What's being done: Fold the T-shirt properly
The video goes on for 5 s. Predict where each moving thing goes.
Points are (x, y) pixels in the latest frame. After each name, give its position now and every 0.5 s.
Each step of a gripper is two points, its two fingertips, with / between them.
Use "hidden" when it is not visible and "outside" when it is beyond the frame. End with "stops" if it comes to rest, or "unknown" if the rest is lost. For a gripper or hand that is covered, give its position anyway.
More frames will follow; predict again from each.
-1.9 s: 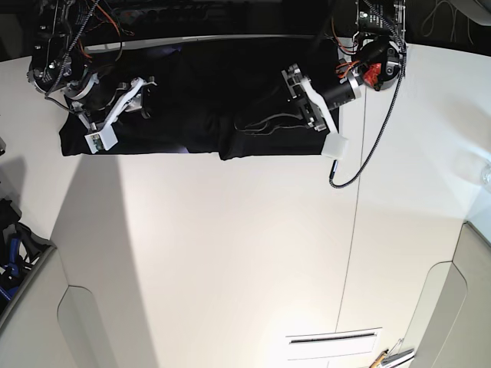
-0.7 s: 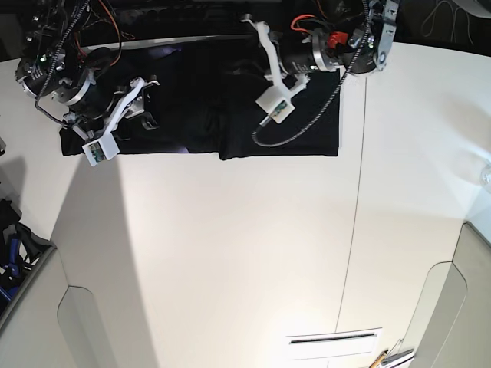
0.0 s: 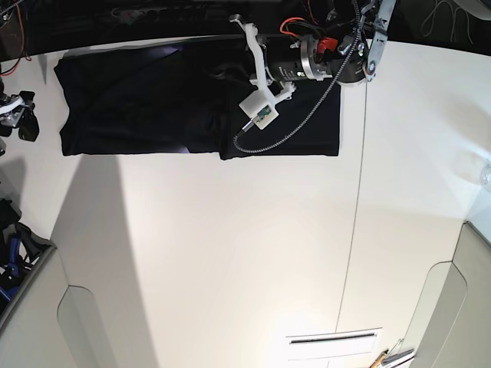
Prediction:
black T-shirt with sun print: (201, 99) (201, 99) (202, 98) (212, 98) (236, 101) (260, 104) (269, 101) (272, 100) (272, 100) (268, 108) (265, 116)
robot's left gripper: (201, 65)/(200, 65) (201, 70)/(201, 69) (200, 71)/(200, 70) (299, 115)/(298, 115) (340, 108)/(339, 108) (337, 108)/(337, 108) (337, 108)/(337, 108) (337, 108)/(336, 108) (360, 115)/(359, 115) (327, 117)/(327, 117) (286, 68)/(286, 68)
robot's right gripper: (28, 137)/(6, 132) (62, 118)/(54, 109) (85, 112)/(79, 108) (82, 117)/(81, 117) (148, 137)/(146, 139) (273, 131)/(271, 132) (297, 107)/(295, 109) (325, 91)/(308, 108) (331, 118)/(314, 140) (264, 172)/(264, 172) (236, 140)/(236, 140)

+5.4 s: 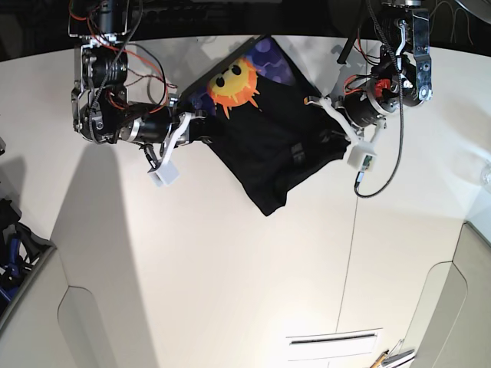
black T-shirt with sun print: (262, 123) (266, 130) (269, 136) (207, 145) (145, 154) (109, 158) stops
robot's left gripper: (306, 137)/(305, 137) (318, 207)/(318, 207) (370, 197)/(370, 197) (369, 187)/(368, 187) (369, 187)/(368, 187) (368, 188)/(367, 188) (384, 203)/(383, 203) (437, 119)/(437, 119) (444, 19)/(443, 18) outside (308, 23)/(307, 23)
robot's right gripper: (213, 138)/(213, 138) (215, 181)/(215, 181) (301, 171)/(301, 171) (272, 129)/(272, 129) (163, 154)/(163, 154) (119, 156)/(119, 156) (118, 204)/(118, 204) (54, 111)/(54, 112) (41, 7)/(41, 7) outside (159, 15)/(159, 15)

